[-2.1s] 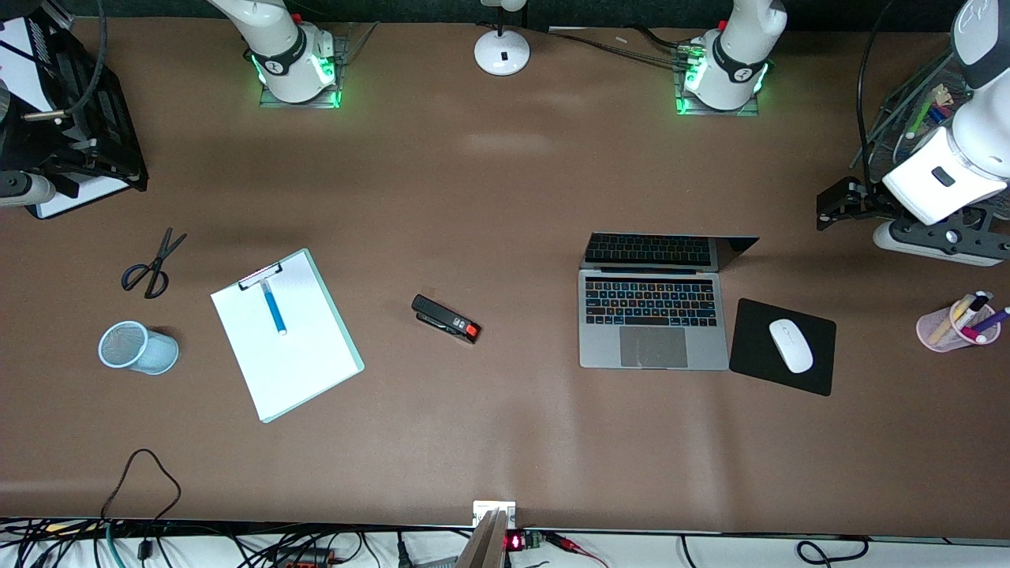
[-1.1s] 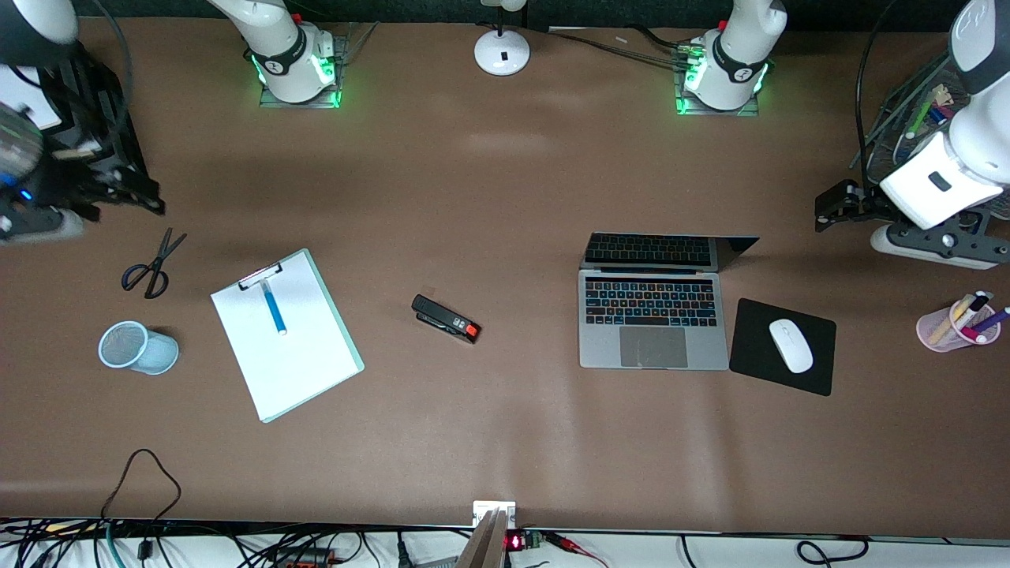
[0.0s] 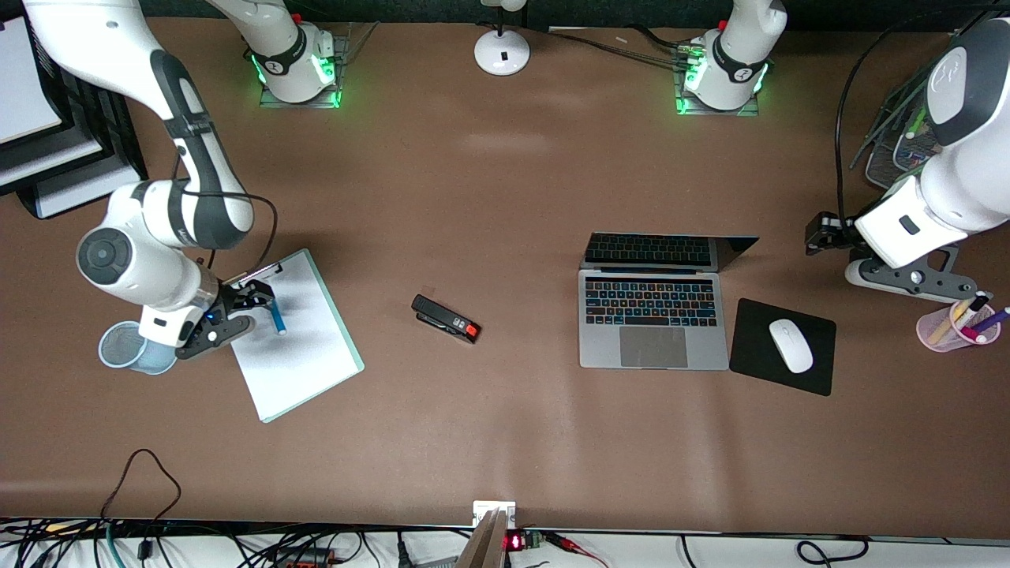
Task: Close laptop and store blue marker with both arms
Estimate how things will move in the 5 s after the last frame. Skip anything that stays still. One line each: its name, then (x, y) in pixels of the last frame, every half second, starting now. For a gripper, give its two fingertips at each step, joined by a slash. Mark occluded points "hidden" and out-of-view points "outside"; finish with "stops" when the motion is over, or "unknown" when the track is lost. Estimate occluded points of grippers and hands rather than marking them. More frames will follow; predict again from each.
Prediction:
blue marker: (273, 306) (273, 306) (273, 306) (273, 306) (265, 307) (220, 310) (174, 314) (132, 319) (109, 328) (97, 332) (112, 342)
robot's left gripper: (810, 249)/(851, 257) (793, 249)/(793, 249) (739, 222)/(739, 222) (679, 194)/(680, 194) (664, 228)/(665, 228) (665, 262)/(665, 262) (673, 301)/(673, 301) (665, 332)/(665, 332) (654, 353)/(654, 353) (651, 366)/(651, 366) (666, 367)/(666, 367)
robot's right gripper: (235, 329)/(274, 309) (260, 328)/(287, 312) (269, 333)/(291, 318) (275, 333)/(294, 322) (282, 334)/(292, 328) (270, 343)/(277, 339) (213, 345)/(221, 340) (154, 339)/(163, 334) (117, 336)/(125, 329) (108, 340)/(115, 331) (122, 355)/(128, 347)

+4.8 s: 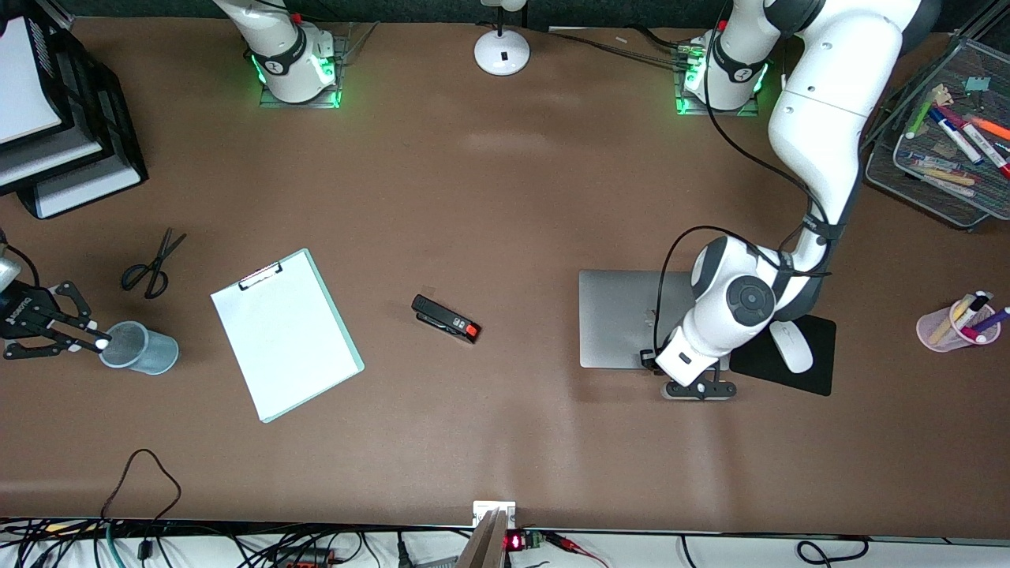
blue marker: (106, 341) (122, 345) (136, 349) stops
robot's left gripper: (658, 369)/(659, 369) (691, 352)/(691, 352) (727, 317)/(727, 317) (775, 279)/(777, 279) (798, 258)/(839, 265) (789, 266)/(851, 278) (801, 274)/(864, 285) (844, 258)/(909, 263) (843, 236)/(907, 240) (834, 218)/(898, 223) (835, 218)/(898, 223)
robot's right gripper: (116, 352)/(122, 343) (131, 357)/(137, 349) (127, 361)/(144, 337) (110, 364)/(139, 324) (90, 340)/(128, 309) (103, 298)/(151, 280) (88, 255)/(139, 246) (67, 217)/(124, 213) (85, 215)/(146, 212) (116, 214)/(178, 207) (113, 198)/(176, 189)

